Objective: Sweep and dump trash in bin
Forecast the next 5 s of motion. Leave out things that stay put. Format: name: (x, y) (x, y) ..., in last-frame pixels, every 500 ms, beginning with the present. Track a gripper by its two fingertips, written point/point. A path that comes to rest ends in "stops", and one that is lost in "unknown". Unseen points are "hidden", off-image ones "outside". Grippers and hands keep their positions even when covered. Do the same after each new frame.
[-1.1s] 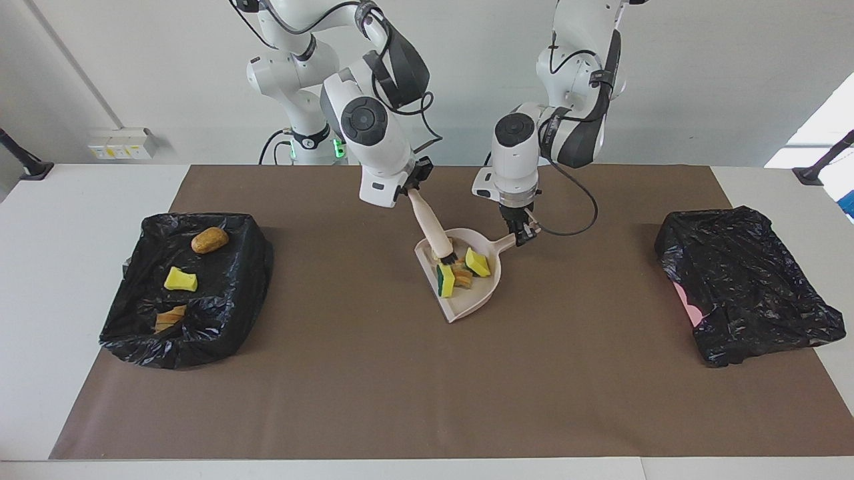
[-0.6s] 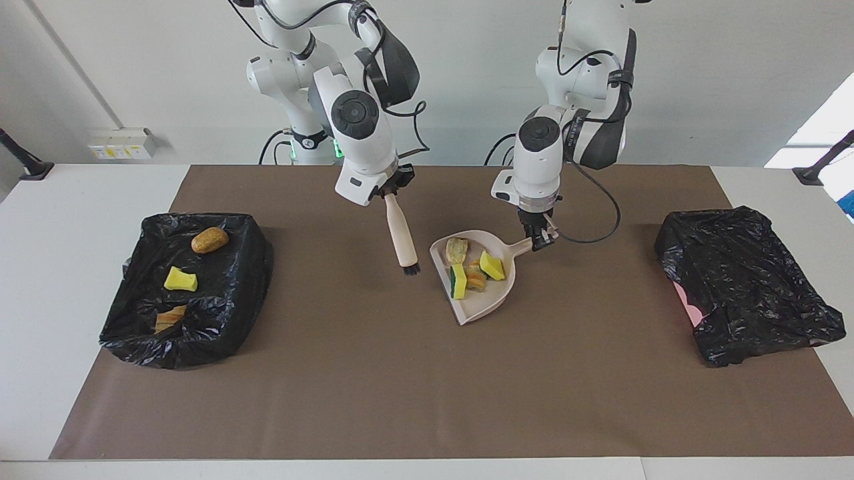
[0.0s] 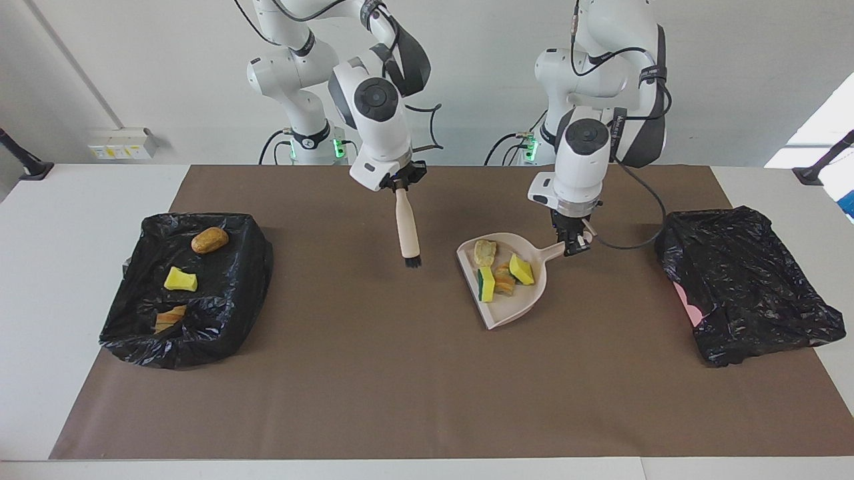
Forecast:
wooden-handled brush: (406, 224) (426, 214) (449, 202) (469, 212) (471, 212) (469, 208) stops
pale pink dustpan: (506, 277) (556, 269) (614, 259) (748, 233) (795, 227) (802, 227) (807, 223) (795, 232) (758, 250) (656, 297) (528, 341)
yellow and green sponge: (486, 284) (538, 275) (600, 265) (736, 241) (758, 245) (742, 258) (736, 259) (735, 259) (735, 259) hidden (735, 259)
yellow and green sponge: (520, 269) (573, 260) (634, 250) (764, 220) (804, 215) (789, 223) (749, 240) (758, 259) hidden hidden (759, 261)
golden croissant: (503, 280) (555, 271) (615, 261) (749, 233) (784, 229) (773, 234) (750, 239) hidden hidden hidden (747, 240)
pale bread piece: (484, 252) (532, 243) (588, 233) (709, 213) (749, 211) (742, 217) (716, 226) (714, 227) (714, 227) hidden (714, 227)
robot's left gripper: (595, 244)/(601, 253) (664, 227)/(673, 237) (767, 196)/(780, 204) (843, 171)/outside outside outside outside (821, 183)/(838, 190) (707, 226)/(723, 232) (614, 253)/(629, 256) (517, 274)/(531, 274)
robot's right gripper: (412, 176)/(422, 175) (441, 170)/(450, 169) (459, 184)/(468, 183) (463, 190)/(472, 190) (464, 185)/(472, 185) (455, 183)/(484, 182) (426, 178)/(463, 175) (360, 189)/(401, 181) (276, 197)/(322, 191) (213, 185)/(261, 185) (187, 167)/(235, 170)

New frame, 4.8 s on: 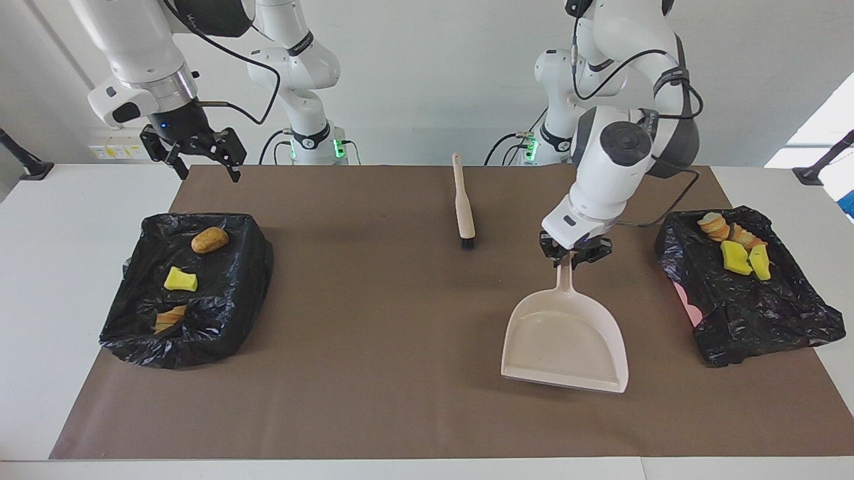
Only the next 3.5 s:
pale pink dustpan: (564, 337) (493, 344) (468, 343) stops
robot's left gripper: (552, 266)/(566, 268) (478, 276)/(492, 277) (459, 281)/(472, 282) (455, 282)/(478, 283) (474, 269)/(515, 270) (590, 208)/(637, 212) (673, 156)/(724, 159) (674, 142)/(726, 145)
robot's right gripper: (187, 176)/(235, 178) (187, 162)/(235, 165) (190, 162)/(238, 164) stops

